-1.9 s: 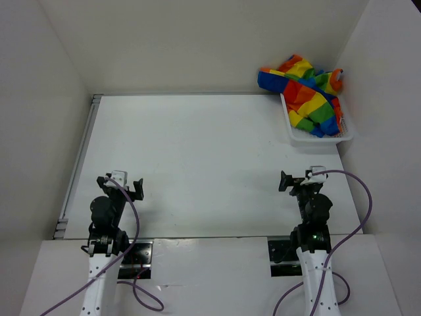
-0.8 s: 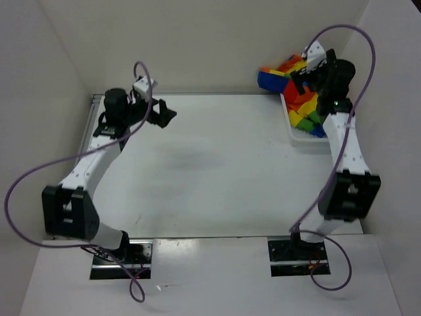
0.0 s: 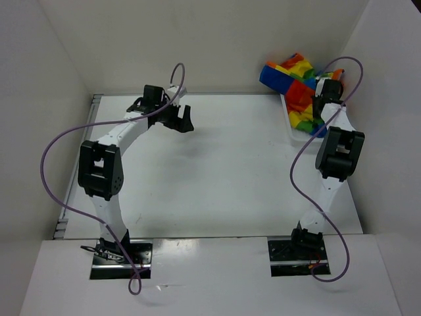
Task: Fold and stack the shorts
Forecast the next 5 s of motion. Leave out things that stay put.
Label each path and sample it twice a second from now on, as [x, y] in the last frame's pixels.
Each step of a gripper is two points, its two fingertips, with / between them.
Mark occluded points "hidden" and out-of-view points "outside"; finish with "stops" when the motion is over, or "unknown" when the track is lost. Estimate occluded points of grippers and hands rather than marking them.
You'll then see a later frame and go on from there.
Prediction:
rainbow striped shorts: [305, 93] [263, 56] [189, 91] [190, 110] [195, 127] [197, 131] [192, 126] [189, 125] [192, 128] [189, 133] [191, 135]
robot's left gripper: [179, 122]/[193, 128] [126, 81]/[146, 88] [102, 87]/[125, 93] [117, 97]/[135, 98] [174, 135]/[189, 140] [188, 137]/[189, 138] [149, 74]/[168, 78] [131, 141]/[148, 140] [150, 146]/[150, 146] [145, 122]/[149, 122] [140, 146]/[156, 146]
robot's right gripper: [319, 114]/[319, 114] [280, 36]/[280, 36] [225, 51]/[225, 51] [217, 94]/[236, 92] [228, 133]/[246, 130] [234, 144]/[235, 144] [231, 149]/[231, 149] [228, 149]/[228, 149] [228, 151]/[228, 151] [236, 139]/[236, 139] [233, 136]/[246, 132]

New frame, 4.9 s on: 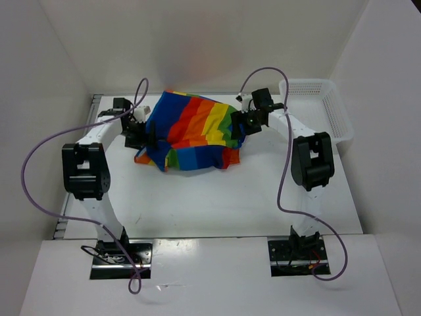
rainbow striped shorts: [191, 133] [192, 141] [195, 150] [194, 151] [193, 149] [200, 138] [203, 132] stops
robot's left gripper: [142, 148]/[157, 148] [141, 182]/[159, 180] [142, 181]/[160, 187] [138, 176]/[156, 177] [137, 179]/[154, 178] [170, 110]/[174, 111] [192, 135]/[206, 140] [131, 144]/[148, 140] [159, 152]/[173, 151] [188, 132]/[196, 135] [181, 133]/[192, 136]
robot's right gripper: [232, 138]/[245, 134] [240, 144]/[254, 141] [243, 166]/[256, 161] [245, 179]/[250, 176] [246, 174]/[246, 174] [235, 165]/[235, 165] [237, 166]/[237, 166] stops

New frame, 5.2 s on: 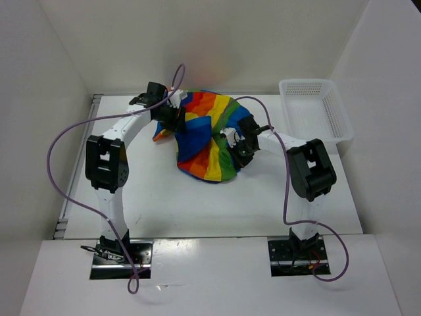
rainbow striped shorts: [204, 132] [205, 132] [189, 111] [196, 144] [203, 152] [203, 144] [211, 129] [214, 125] [216, 127] [216, 128] [212, 130]
robot's left gripper: [179, 131]/[187, 133] [172, 145]/[172, 145] [130, 107]/[130, 107] [130, 161]/[130, 161] [129, 189]/[129, 189] [139, 147]/[139, 147] [173, 90]/[173, 90] [175, 87]/[176, 87] [170, 90]/[187, 95] [157, 118]/[173, 120] [167, 133]/[167, 133]
robot's right gripper: [236, 168]/[236, 168] [236, 168]/[236, 168] [231, 121]/[231, 121] [249, 168]/[249, 168] [261, 182]/[261, 182] [255, 166]/[255, 166] [273, 143]/[273, 143] [275, 121]/[276, 121] [274, 101]/[290, 100] [250, 139]/[253, 138] [249, 143]/[251, 142]

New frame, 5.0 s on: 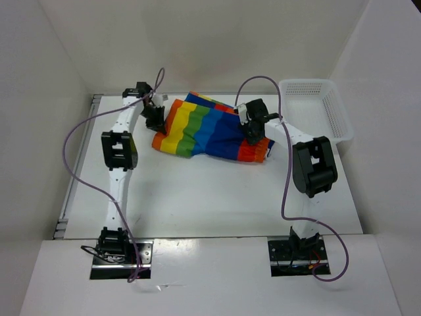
rainbow striped shorts: [211, 130] [201, 144] [193, 157] [193, 158] [193, 158] [191, 157] [189, 146] [200, 144] [201, 142] stops
robot's left gripper: [165, 135]/[165, 135] [144, 175]/[155, 174] [133, 137]/[151, 137] [137, 139]/[153, 139] [146, 140]/[148, 140] [145, 135]/[145, 135] [150, 100]/[150, 100] [165, 110]/[165, 110] [165, 97]/[178, 100] [140, 129]/[158, 130] [141, 156]/[158, 154]
robot's right gripper: [248, 143]/[250, 142] [231, 156]/[234, 153] [238, 121]/[253, 114] [240, 131]/[253, 125] [243, 134]/[251, 130] [248, 131]/[248, 131] [253, 141]/[253, 141] [261, 139]/[261, 139] [259, 143]/[273, 138] [260, 122]/[277, 115] [253, 143]/[269, 139]

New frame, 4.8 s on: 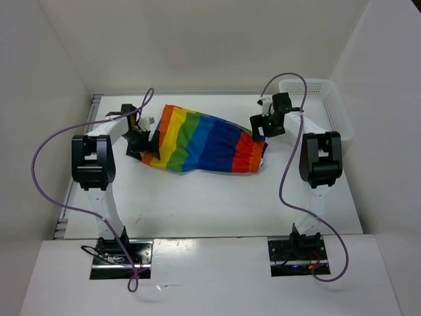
rainbow striped shorts: [201, 142] [203, 142] [199, 146] [195, 149] [194, 150] [194, 150] [196, 151] [204, 147] [218, 145] stops
robot's left gripper: [142, 159]/[159, 158] [149, 158]/[153, 157] [152, 172]/[152, 172] [144, 179]/[144, 179] [133, 179]/[145, 178] [128, 139]/[144, 139] [162, 140]/[176, 143] [181, 133]/[195, 138] [175, 131]/[190, 135] [208, 118]/[222, 126] [205, 134]/[219, 141]
robot's right gripper: [253, 140]/[269, 135] [259, 145]/[265, 144] [256, 133]/[256, 133] [244, 129]/[259, 125] [249, 138]/[267, 142] [242, 155]/[256, 164] [249, 158]/[249, 158] [262, 138]/[262, 138] [280, 127]/[280, 127] [277, 140]/[277, 140] [275, 139]/[275, 139]

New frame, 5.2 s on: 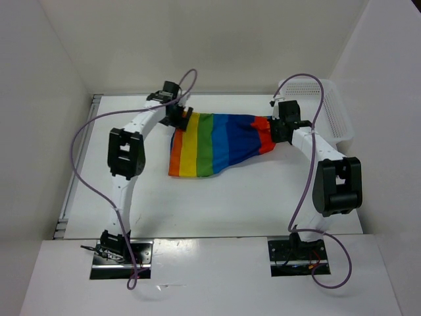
rainbow striped shorts: [217, 143] [216, 142] [216, 142] [222, 147] [218, 148] [206, 149] [197, 151] [196, 154] stops
robot's left gripper: [171, 126]/[187, 131] [165, 118]/[182, 124] [221, 123]/[234, 132] [227, 139]/[239, 147] [168, 124]/[184, 127] [180, 143]/[189, 144] [183, 148]/[185, 147] [164, 139]/[176, 137] [160, 142]/[172, 140] [167, 151]/[167, 151] [166, 149]/[166, 149]
robot's right gripper: [275, 138]/[275, 138] [274, 138]/[274, 138] [274, 139]/[274, 139] [276, 138]/[276, 138] [265, 120]/[265, 120] [225, 128]/[225, 128] [184, 157]/[184, 156] [173, 158]/[179, 139] [185, 165]/[190, 148] [189, 162]/[189, 162] [190, 161]/[190, 161]

